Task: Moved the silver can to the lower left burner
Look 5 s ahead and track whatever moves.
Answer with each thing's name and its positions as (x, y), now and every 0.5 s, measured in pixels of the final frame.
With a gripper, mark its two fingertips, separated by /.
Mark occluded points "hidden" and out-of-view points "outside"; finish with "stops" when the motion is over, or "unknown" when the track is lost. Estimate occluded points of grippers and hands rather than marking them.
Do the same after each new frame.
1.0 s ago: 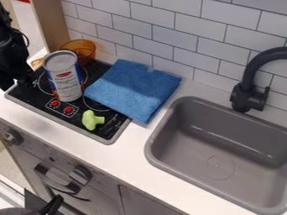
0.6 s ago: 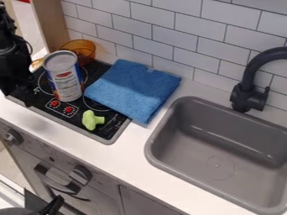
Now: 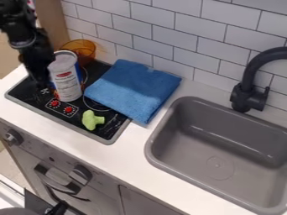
silver can with label: (64, 76) (64, 76) (64, 76) (64, 76) (55, 76) (45, 77) (35, 78) (19, 79) (12, 80) (7, 82) (3, 83)
black robot gripper: (45, 100)/(50, 96) (67, 95)/(72, 91) (84, 92)/(89, 88) (86, 88)/(91, 84) (75, 88)/(80, 84) (61, 89)/(66, 86) (47, 89)/(52, 87) (29, 91)/(35, 89) (27, 94)/(33, 91) (28, 96)/(34, 93) (30, 99)/(35, 95)

